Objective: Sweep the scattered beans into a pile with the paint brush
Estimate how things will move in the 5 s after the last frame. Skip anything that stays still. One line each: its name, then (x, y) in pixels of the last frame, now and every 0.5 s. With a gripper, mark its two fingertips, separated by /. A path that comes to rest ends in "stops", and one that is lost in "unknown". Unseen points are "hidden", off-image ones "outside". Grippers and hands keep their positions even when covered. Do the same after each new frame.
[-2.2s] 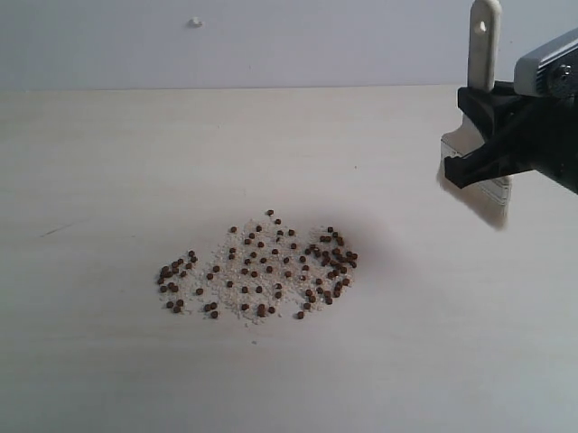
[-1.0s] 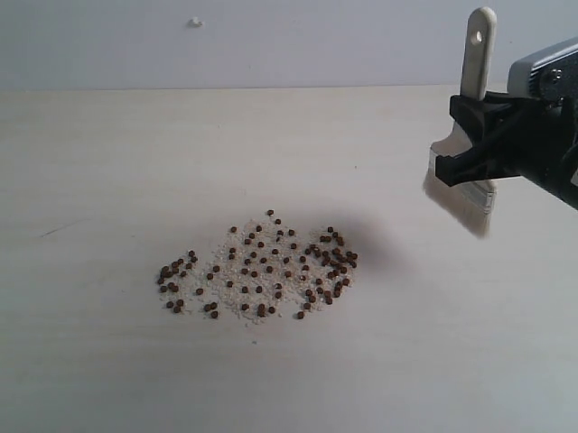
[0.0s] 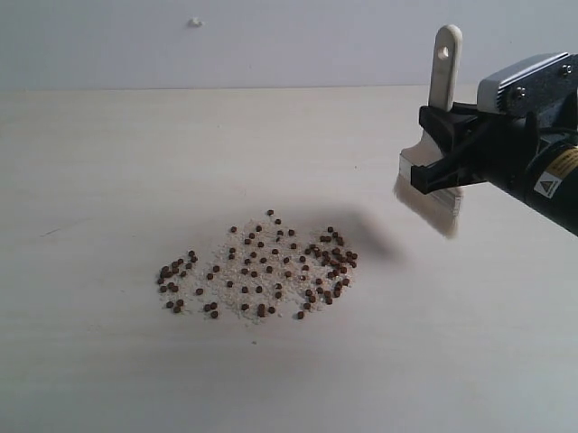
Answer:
wooden paint brush: (433, 152) (433, 155) (433, 156) (431, 153) (421, 167) (401, 207) (372, 207) (342, 197) (312, 188) (359, 148) (375, 205)
robot's right gripper: (418, 116)/(428, 112) (418, 116)/(428, 112) (418, 120)/(428, 116) (419, 115)/(429, 111) (397, 121)/(409, 115) (393, 166)/(405, 162) (327, 161)/(338, 159) (345, 104)/(357, 100) (290, 153)/(300, 147) (283, 101)/(294, 95) (360, 202)/(373, 199)

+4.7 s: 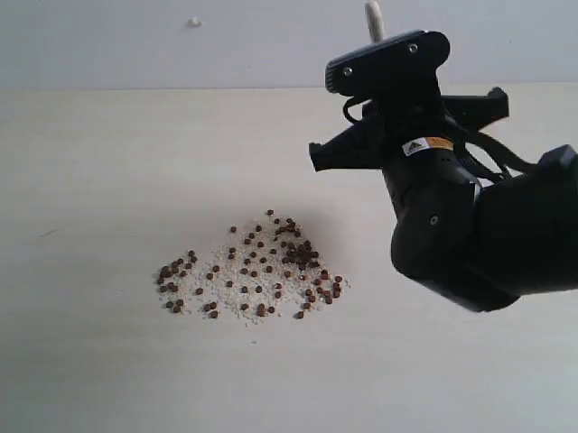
wooden paint brush: (388, 126) (366, 257) (294, 226) (300, 171) (315, 179) (285, 182) (299, 126) (267, 151) (264, 170) (261, 175) (229, 157)
brown beans and white grains: (256, 272) (254, 272) (239, 272) (239, 272) (238, 272) (235, 272) (235, 272) stops
robot's right gripper: (377, 101)/(389, 97) (359, 220)/(371, 218) (285, 190)/(297, 190) (273, 136)/(287, 133) (323, 141)/(335, 138) (262, 156)/(272, 152) (281, 89)/(292, 84) (231, 124)/(239, 116) (235, 134)/(242, 125) (213, 177)/(218, 168) (224, 92)/(231, 84)

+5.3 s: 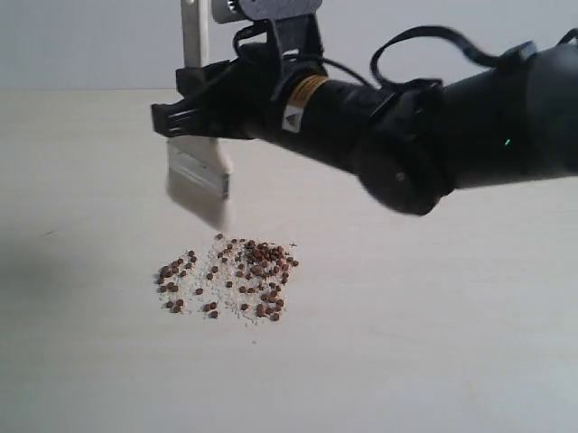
wooden paint brush: (198, 135) (171, 195) (172, 235) (204, 225) (195, 215) (201, 213) (233, 209) (211, 192) (214, 194) (197, 207) (159, 263)
brown beans and white grains: (234, 276) (234, 276) (236, 276) (243, 275) (247, 275) (249, 275) (252, 274) hidden (254, 273) stops
robot's right gripper: (178, 81)/(189, 78) (151, 158)/(164, 160) (180, 187)/(191, 191) (213, 177)/(225, 179) (189, 152)/(202, 154) (192, 170)/(203, 173) (236, 165)/(247, 167) (208, 138)/(220, 141) (237, 154)/(247, 158) (182, 140)/(194, 142) (151, 214)/(164, 212)

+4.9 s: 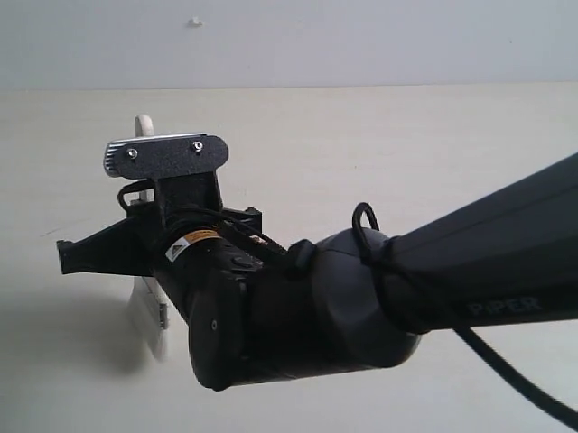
wooden paint brush: (148, 262) (202, 260) (234, 225) (214, 222) (217, 248) (222, 269) (229, 281) (237, 282) (249, 242) (230, 244) (260, 270)
robot's right gripper: (133, 212)/(146, 210) (189, 210)/(201, 208) (229, 176)/(241, 175) (191, 178)/(204, 175) (163, 229)/(175, 221) (186, 244)/(195, 233) (221, 254)/(227, 245) (206, 249)/(211, 241) (222, 206)/(228, 199) (197, 207)/(201, 199) (227, 248)/(230, 240)

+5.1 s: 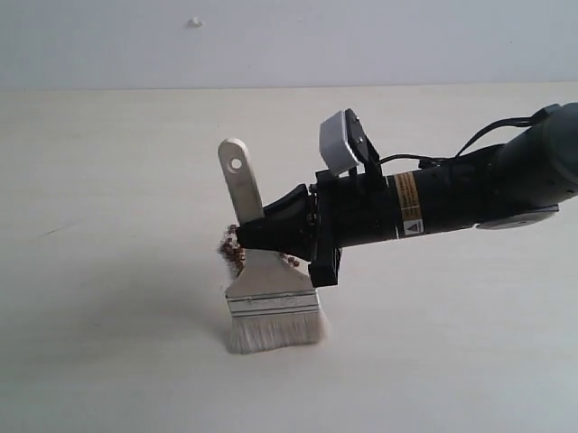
wooden paint brush: (266, 275) (253, 235) (249, 210) (254, 254) (263, 277) (260, 249) (261, 164) (332, 154) (371, 208) (396, 269) (381, 286)
robot's right gripper: (233, 240)/(236, 233) (224, 203)/(227, 196) (214, 173)/(216, 166) (211, 231)/(211, 222) (231, 253)/(230, 244) (224, 225)/(222, 217) (215, 138)/(215, 130) (314, 78)/(324, 76) (370, 139)/(378, 143) (378, 212)/(383, 217) (345, 233)/(350, 237)

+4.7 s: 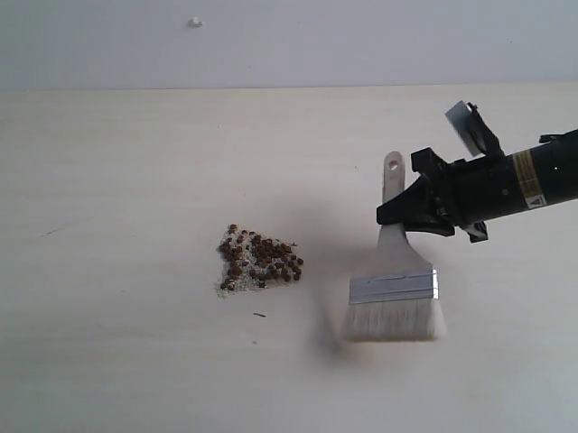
wooden paint brush: (394, 275) (373, 293) (373, 291) (375, 290) (378, 294) (377, 300) stops
robot's right gripper: (374, 218)/(379, 223) (347, 233)/(353, 237) (351, 233)/(357, 237) (353, 232)/(359, 237) (353, 230)/(366, 238) (364, 200)/(384, 210) (428, 115)/(429, 115) (551, 95)/(551, 95) outside outside outside

